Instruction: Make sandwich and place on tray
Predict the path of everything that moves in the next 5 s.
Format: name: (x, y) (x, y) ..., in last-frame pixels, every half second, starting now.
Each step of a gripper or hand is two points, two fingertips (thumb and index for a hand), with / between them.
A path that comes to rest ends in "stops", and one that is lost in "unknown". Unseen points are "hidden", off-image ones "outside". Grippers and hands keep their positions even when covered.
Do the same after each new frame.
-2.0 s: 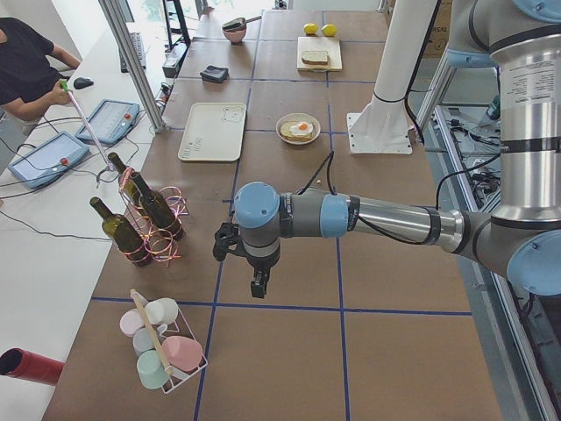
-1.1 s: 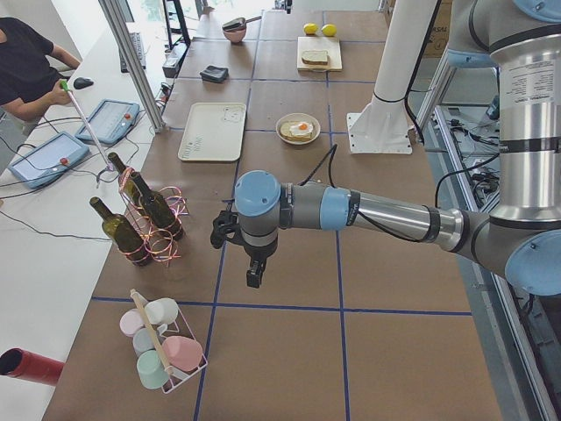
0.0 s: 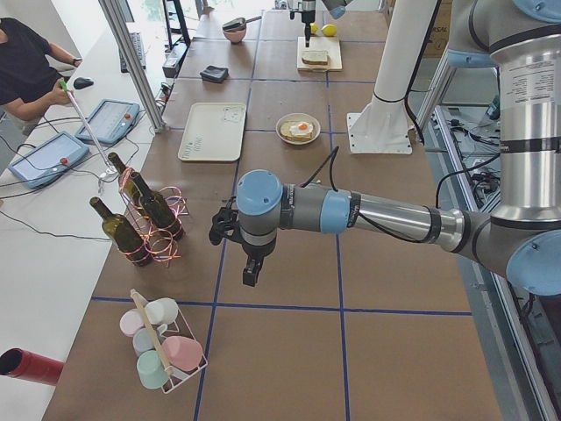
plain bread slice: (315, 57) (315, 57) (315, 57) (315, 57) (314, 58) (314, 58) (313, 59) (307, 67) (297, 86) (292, 110) (295, 118)
hand on the left: (63, 80)/(72, 91) (63, 80)/(72, 91) (70, 82)/(78, 89) (81, 86)/(89, 85) (85, 88)/(93, 83) stops
hand on the right: (81, 67)/(86, 66) (105, 55)/(111, 52) (116, 50)/(122, 46) stops
robot's right gripper: (312, 54)/(312, 49) (315, 58)/(315, 54) (316, 60)/(317, 56) (318, 59)/(318, 56) (318, 60)/(319, 57) (319, 60)/(319, 59) (318, 59)/(318, 59) (312, 64)/(312, 64) (298, 85)/(298, 85) (295, 108)/(295, 108) (299, 117)/(299, 117)

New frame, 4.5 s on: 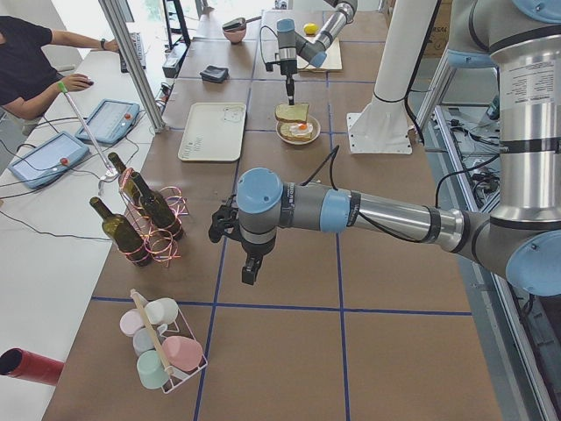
plain bread slice: (292, 112) (295, 119) (297, 124) stops
hand on the left: (85, 88)/(93, 83) (85, 88)/(93, 84) (85, 89)/(92, 84) (83, 89)/(90, 84) (79, 88)/(86, 86) (73, 87)/(80, 90) (66, 86)/(74, 94) stops
hand on the right: (117, 52)/(124, 48) (117, 51)/(123, 47) (114, 52)/(120, 47) (104, 56)/(111, 50) (95, 59)/(103, 54) (87, 63)/(94, 60) (79, 67)/(85, 66) stops
robot's left gripper: (252, 279)/(263, 249) (252, 279)/(263, 249) (252, 278)/(263, 248) (252, 278)/(263, 248) (251, 266)/(263, 236) (262, 229)/(270, 203) (284, 170)/(284, 150) (297, 149)/(296, 132) (305, 148)/(303, 138) (306, 146)/(305, 141) (305, 146)/(305, 142)
robot's right gripper: (295, 109)/(296, 109) (300, 118)/(300, 118) (301, 121)/(301, 121) (301, 122)/(301, 122) (298, 117)/(299, 116) (292, 93)/(294, 93) (288, 75)/(292, 75) stops

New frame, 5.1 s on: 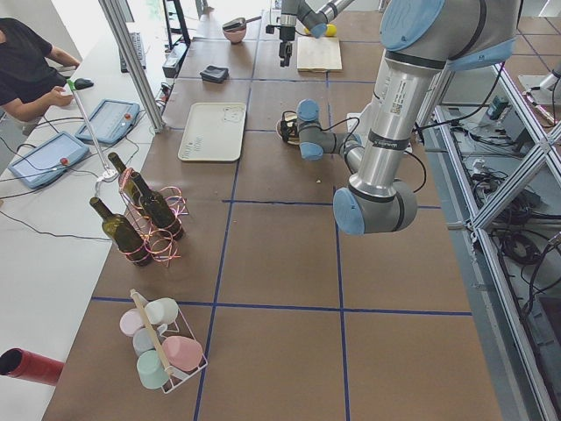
plain bread slice: (297, 124) (297, 122) (295, 121) (278, 117) (245, 113) (224, 113) (217, 119) stops
round cream plate: (298, 129) (298, 128) (296, 126) (279, 122) (247, 118) (226, 118) (219, 124) stops
toast with fried egg: (297, 131) (297, 129) (295, 128) (278, 124) (246, 119) (226, 119) (219, 126) stops
robot's left gripper: (305, 146)/(305, 143) (303, 146)/(302, 143) (301, 144)/(301, 142) (292, 135)/(291, 133) (261, 122)/(260, 121) (237, 132)/(236, 131) (232, 136)/(231, 135) (232, 138)/(229, 133) (233, 145)/(231, 139) (236, 185)/(236, 178) (216, 249)/(220, 242)
robot's right gripper: (287, 72)/(291, 72) (287, 72)/(291, 72) (287, 72)/(291, 72) (289, 71)/(293, 70) (292, 67)/(296, 67) (295, 64)/(299, 64) (295, 64)/(299, 64) (294, 63)/(298, 63) (290, 56)/(295, 56) (282, 41)/(286, 40) (282, 20)/(283, 15)

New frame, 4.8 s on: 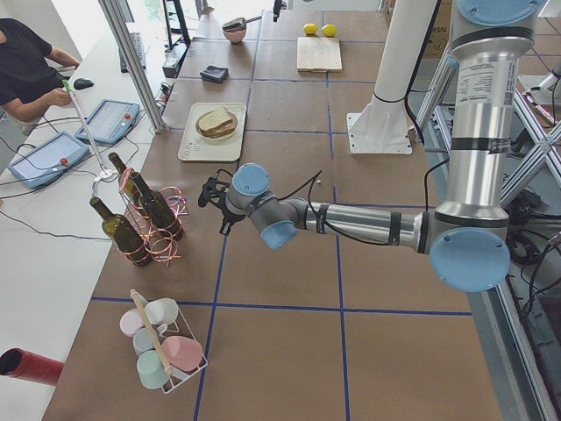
robot's left gripper: (225, 229)/(228, 222) (219, 276)/(224, 267) (249, 294)/(255, 272) (261, 300)/(269, 267) (255, 300)/(264, 268) (267, 309)/(274, 276) (271, 309)/(278, 276) (276, 313)/(282, 280) (281, 313)/(286, 280) stops
robot's right gripper: (281, 28)/(283, 24) (288, 12)/(288, 6) (292, 10)/(291, 3) (292, 10)/(291, 3) (291, 9)/(290, 3) (293, 10)/(292, 4) (295, 11)/(294, 5) stops

